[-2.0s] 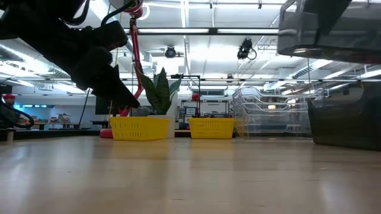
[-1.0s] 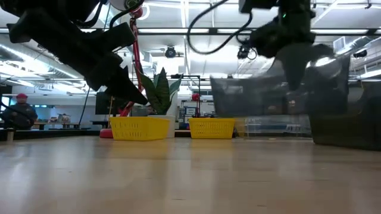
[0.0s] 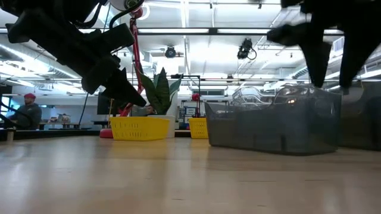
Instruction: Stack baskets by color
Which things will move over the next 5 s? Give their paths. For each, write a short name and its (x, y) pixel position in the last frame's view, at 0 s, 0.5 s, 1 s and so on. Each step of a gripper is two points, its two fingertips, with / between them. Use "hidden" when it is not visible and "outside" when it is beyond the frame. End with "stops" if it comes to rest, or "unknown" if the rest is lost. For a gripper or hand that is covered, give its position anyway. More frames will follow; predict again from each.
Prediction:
translucent gray basket: (274, 122) (302, 80) (344, 62) (362, 87) (366, 111) stops
yellow plastic basket: (140, 128) (140, 128) (140, 128) (140, 128) (140, 128) (140, 128) (140, 128) (140, 128) (138, 128) (163, 122) (189, 115)
robot's left gripper: (144, 104)/(145, 104) (145, 103)/(145, 104) (145, 103)/(146, 103) (146, 103)/(146, 103) (146, 102)/(146, 103) (147, 101)/(147, 101) (143, 96)/(145, 96) (152, 119)/(162, 120) (153, 134)/(156, 135) (204, 99)/(204, 99) (211, 108)/(211, 108)
robot's right gripper: (341, 85)/(317, 86) (326, 82)/(325, 82) (378, 35)/(378, 35) outside outside (312, 43)/(303, 51) (271, 116)/(273, 117) (262, 79)/(265, 82) (288, 53)/(287, 61) (358, 7)/(340, 25) outside/(329, 4)

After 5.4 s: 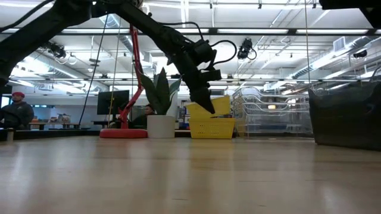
yellow plastic basket: (209, 109) (213, 117) (213, 125) stops
robot's left gripper: (214, 112)/(214, 112) (217, 112)/(217, 114) (209, 89)/(210, 90) (174, 46)/(174, 45) (126, 34)/(125, 34) (106, 56)/(106, 56) (99, 46)/(99, 46) (97, 52)/(97, 51) stops
robot's right gripper: outside/(318, 7) outside/(320, 5) outside/(317, 15) (266, 65)/(266, 66) (296, 27)/(295, 27) (309, 43)/(309, 43) (300, 47)/(300, 47) (301, 53)/(300, 54) stops

